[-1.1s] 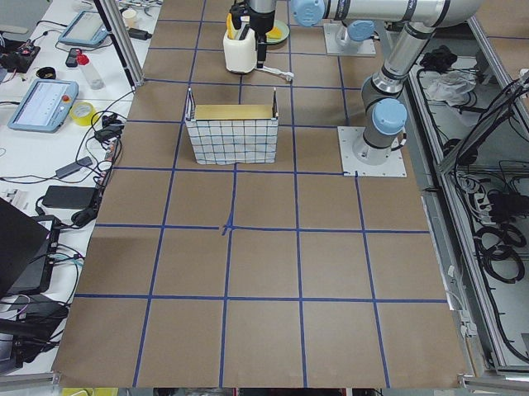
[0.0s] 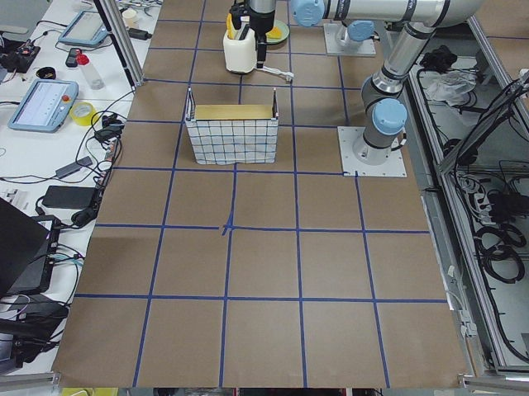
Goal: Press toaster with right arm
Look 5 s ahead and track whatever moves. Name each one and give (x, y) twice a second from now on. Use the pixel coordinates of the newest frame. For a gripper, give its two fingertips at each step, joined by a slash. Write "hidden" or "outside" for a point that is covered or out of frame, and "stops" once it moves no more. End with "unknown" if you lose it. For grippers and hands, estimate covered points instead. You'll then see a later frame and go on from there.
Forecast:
robot's right gripper: outside outside outside outside outside outside (246, 9)/(246, 9) (247, 11)/(247, 11) (245, 12)/(245, 12) (244, 15)/(244, 15) (248, 19)/(248, 19)

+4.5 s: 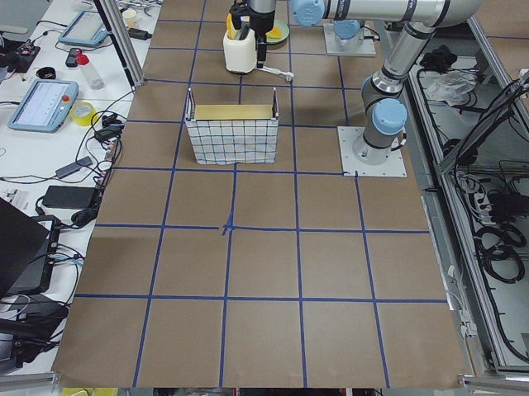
robot's right gripper: (244, 15)/(244, 15) (248, 19)/(248, 19) (249, 21)/(249, 21) (248, 23)/(248, 23) (247, 25)/(247, 25) (249, 28)/(249, 28) (247, 20)/(247, 20) outside outside outside outside

